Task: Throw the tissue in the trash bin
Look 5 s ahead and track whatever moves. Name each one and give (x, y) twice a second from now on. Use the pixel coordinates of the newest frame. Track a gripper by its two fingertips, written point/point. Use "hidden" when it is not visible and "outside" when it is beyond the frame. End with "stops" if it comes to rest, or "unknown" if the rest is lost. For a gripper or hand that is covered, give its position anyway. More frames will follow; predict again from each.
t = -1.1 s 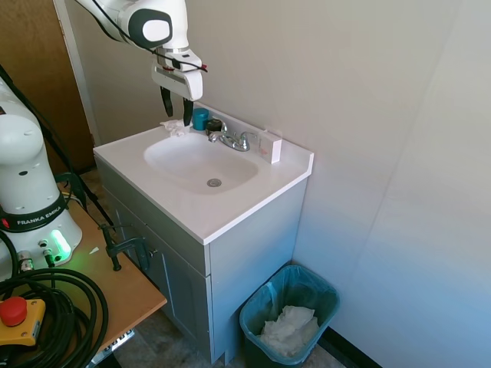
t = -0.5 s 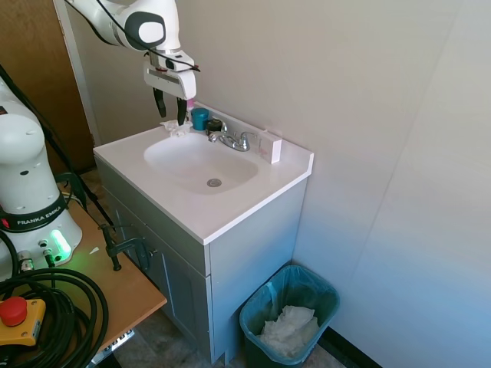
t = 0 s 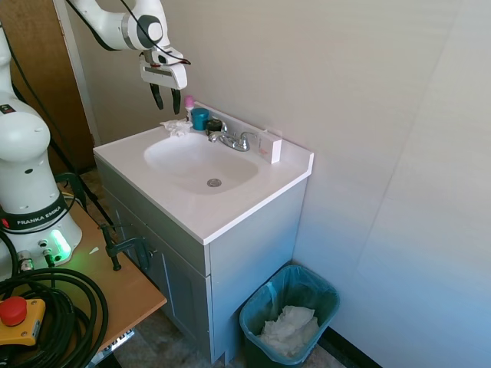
crumpled white tissue: (176, 127) (176, 127) (176, 128) (178, 128) (181, 128) (185, 112) (193, 78) (260, 68) (308, 133) (319, 187) (310, 221)
robot gripper: (161, 109)/(176, 114) (169, 120)/(183, 126) (170, 126)/(182, 132) (173, 130)/(182, 135) (176, 129)/(181, 133) (181, 113)/(183, 115) (188, 80)/(189, 82) (252, 71)/(253, 72) (299, 134)/(299, 136) (313, 173)/(315, 177) (311, 183)/(314, 190)

